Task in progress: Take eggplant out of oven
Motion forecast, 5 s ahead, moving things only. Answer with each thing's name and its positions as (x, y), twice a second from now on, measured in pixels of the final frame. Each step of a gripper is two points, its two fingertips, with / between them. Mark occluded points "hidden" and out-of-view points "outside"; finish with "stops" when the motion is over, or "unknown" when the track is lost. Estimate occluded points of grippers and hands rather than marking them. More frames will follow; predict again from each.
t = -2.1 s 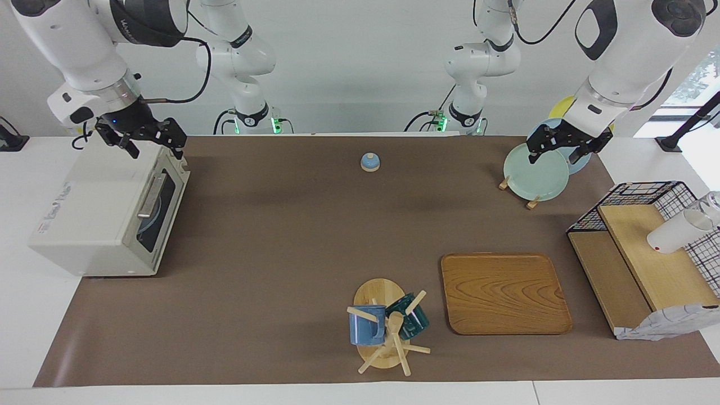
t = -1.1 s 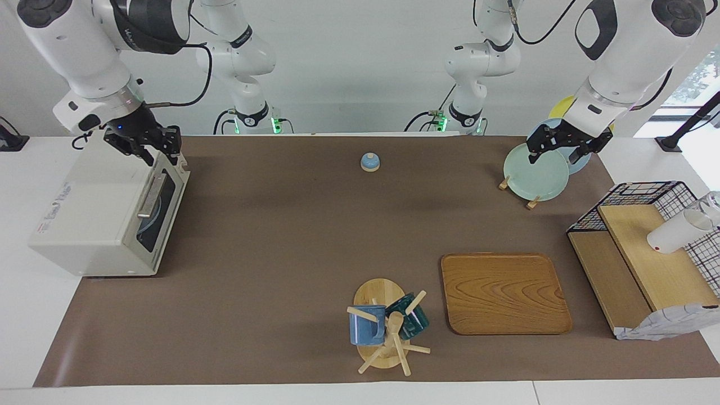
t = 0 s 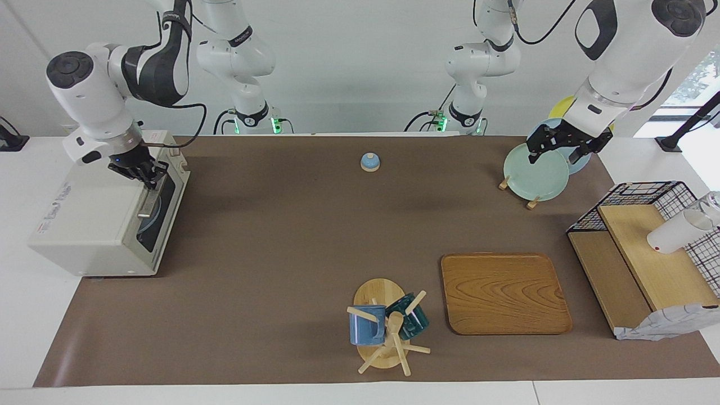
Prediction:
oven door: (161, 214) (163, 214) (180, 219) (190, 224) (193, 226) stops
light blue plate: (137, 211) (137, 211) (142, 210) (151, 210) (155, 213) (157, 214) (159, 214) (160, 214) (161, 214) (164, 214) (167, 214)
dark purple eggplant: hidden hidden (137, 210) (147, 210) (152, 211) (157, 212) (159, 213) (159, 213) (162, 213) (167, 213) (173, 213)
robot's right gripper: (151, 187)/(152, 187) (155, 188)/(156, 188) (199, 202)/(199, 202) (219, 216)/(219, 216) (225, 221)/(225, 221) (229, 227)/(229, 227) (223, 221)/(227, 221) (194, 213)/(204, 214) (184, 212)/(195, 212) stops

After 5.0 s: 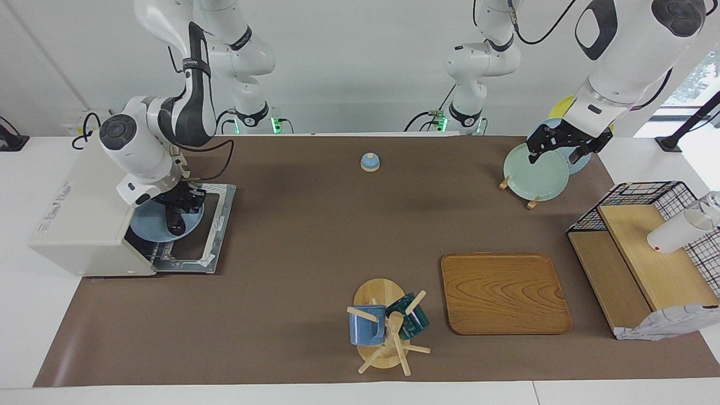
light blue plate: (168, 214) (168, 214) (168, 214) (168, 214) (196, 214) (268, 200) (336, 197) (371, 202) (377, 210) stops
dark purple eggplant: (173, 213) (174, 213) (174, 213) (176, 213) (196, 211) (257, 202) (324, 198) (360, 201) (375, 206) (382, 211) (382, 211)
robot's left gripper: (535, 160)/(572, 160) (535, 160)/(572, 160) (535, 160)/(572, 160) (535, 160)/(572, 160) (535, 160)/(572, 160) (535, 160)/(572, 160) (535, 160)/(572, 160) (535, 160)/(572, 160) (535, 160)/(572, 160) (533, 159)/(570, 159) (496, 159)/(533, 158)
robot's right gripper: (188, 211)/(196, 211) (188, 208)/(198, 208) (196, 214)/(206, 213) (200, 213)/(206, 213) (222, 204)/(223, 204) (307, 192)/(308, 192) (365, 191)/(366, 191) (401, 197)/(401, 197) (400, 203)/(410, 203) (336, 211)/(349, 211) (264, 228)/(269, 228)

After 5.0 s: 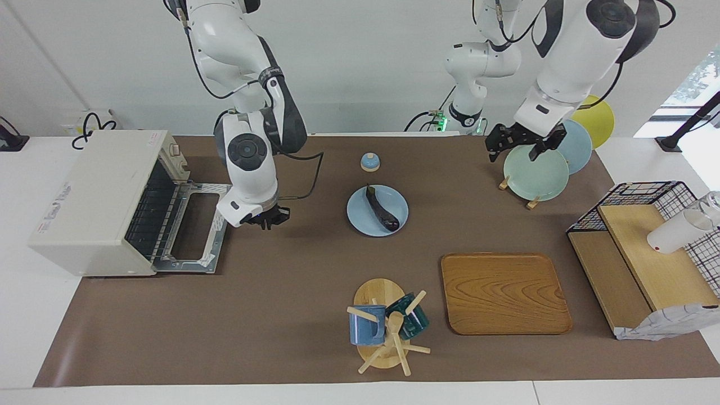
oven door: (196, 228) (196, 228) (196, 228) (187, 224) (172, 218) (162, 214) stops
dark purple eggplant: (382, 211) (382, 211) (382, 211) (382, 211) (384, 211) (387, 211) (446, 225) (504, 266) (513, 287) stops
robot's left gripper: (493, 159)/(530, 158) (417, 179)/(446, 169) (375, 208)/(398, 194) (373, 225)/(394, 211) (375, 225)/(391, 214) (381, 223)/(389, 218) (442, 233)/(453, 229) (499, 270)/(510, 267) (509, 295)/(520, 292) (503, 294)/(529, 288) (524, 267)/(558, 260)
robot's right gripper: (263, 228)/(268, 228) (237, 232)/(239, 232) (230, 231)/(232, 231) (222, 224)/(224, 223) (159, 198)/(162, 198) (147, 182)/(160, 180) (142, 158)/(170, 155) (139, 159)/(180, 156) stops

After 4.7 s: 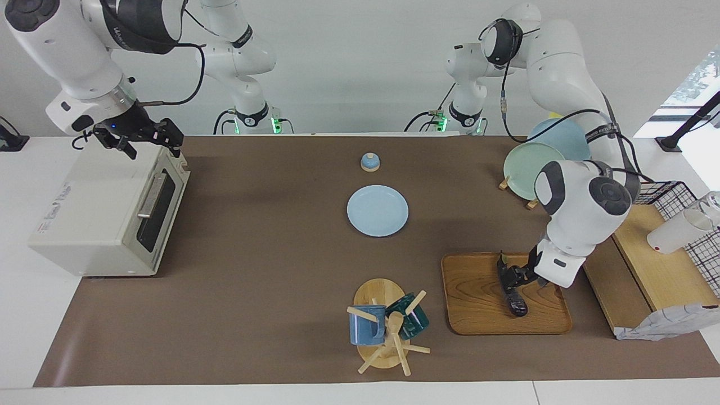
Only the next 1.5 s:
robot's left gripper: (511, 291)/(542, 284) (536, 232)/(570, 225) (535, 171)/(572, 165) (514, 159)/(549, 154)

